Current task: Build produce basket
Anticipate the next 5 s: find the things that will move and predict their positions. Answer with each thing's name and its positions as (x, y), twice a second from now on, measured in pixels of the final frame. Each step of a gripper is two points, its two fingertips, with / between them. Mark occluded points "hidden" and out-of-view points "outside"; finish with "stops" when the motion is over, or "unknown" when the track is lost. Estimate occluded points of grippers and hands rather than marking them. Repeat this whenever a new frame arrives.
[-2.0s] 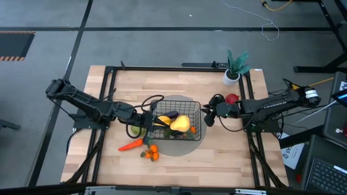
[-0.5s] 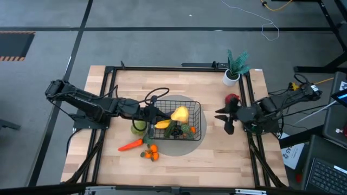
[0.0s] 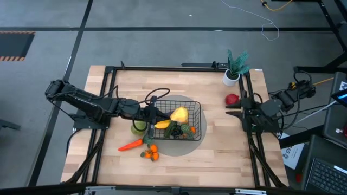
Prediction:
yellow pear: (180, 115) (178, 116) (182, 124) (185, 132) (188, 132) (190, 132) stops
robot's left gripper: (171, 118)/(171, 118) (169, 119)/(169, 119) (173, 120)/(173, 120) (178, 120)/(177, 123) (178, 119)/(177, 124) (178, 120)/(177, 124) (158, 130)/(157, 133) (128, 143)/(128, 146) (126, 148)/(127, 152) stops

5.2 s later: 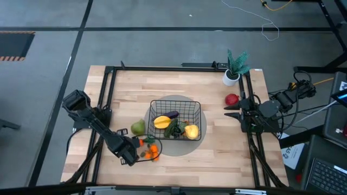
carrot with green leaves: (137, 144) (132, 148) (132, 145) (131, 142) (151, 117) (164, 110) (173, 114) (178, 116) (178, 114) (175, 110) (174, 111)
robot's left gripper: (129, 145)/(129, 149) (121, 153)/(121, 154) (123, 152)/(123, 153) (123, 148)/(123, 149) (152, 122)/(152, 123) (169, 110)/(169, 111) (177, 110)/(177, 112) (179, 116)/(179, 117) (176, 111)/(176, 112) (170, 111)/(170, 113) (169, 112)/(169, 115)

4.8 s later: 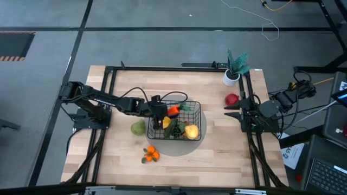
carrot with green leaves: (174, 111) (175, 113) (176, 115) stops
robot's left gripper: (169, 113)/(169, 115) (168, 112)/(168, 116) (169, 109)/(170, 114) (169, 121)/(169, 127) (152, 137)/(152, 142) (130, 131)/(131, 136) (120, 111)/(124, 115) (121, 115)/(126, 117) (127, 109)/(131, 110) (140, 110)/(143, 112) (140, 117)/(143, 119)

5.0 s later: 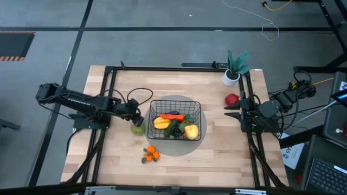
green pear: (138, 128) (137, 131) (137, 132) (137, 132) (135, 134) (130, 140) (127, 144) (126, 146) stops
robot's left gripper: (140, 117)/(143, 119) (139, 124)/(141, 127) (139, 124)/(141, 127) (139, 123)/(141, 126) (141, 129)/(144, 131) (140, 136)/(142, 138) (125, 133)/(128, 135) (119, 142)/(122, 144) (116, 134)/(119, 137) (110, 147)/(113, 149) (110, 161)/(112, 161)

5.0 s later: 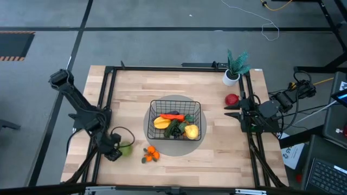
robot's left gripper: (110, 161)/(112, 161) (116, 170)/(116, 170) (122, 182)/(122, 182) (126, 173)/(126, 173) (129, 159)/(129, 159) (136, 149)/(136, 149) (137, 155)/(137, 155) (126, 162)/(126, 162) (127, 154)/(127, 154) (131, 152)/(131, 152) (119, 167)/(119, 167)

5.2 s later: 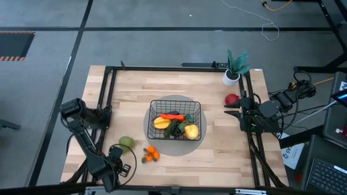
robot's left gripper: (118, 163)/(118, 163) (117, 158)/(122, 160) (118, 154)/(123, 156) (119, 154)/(124, 157) (118, 155)/(124, 158) (118, 152)/(123, 154) stops

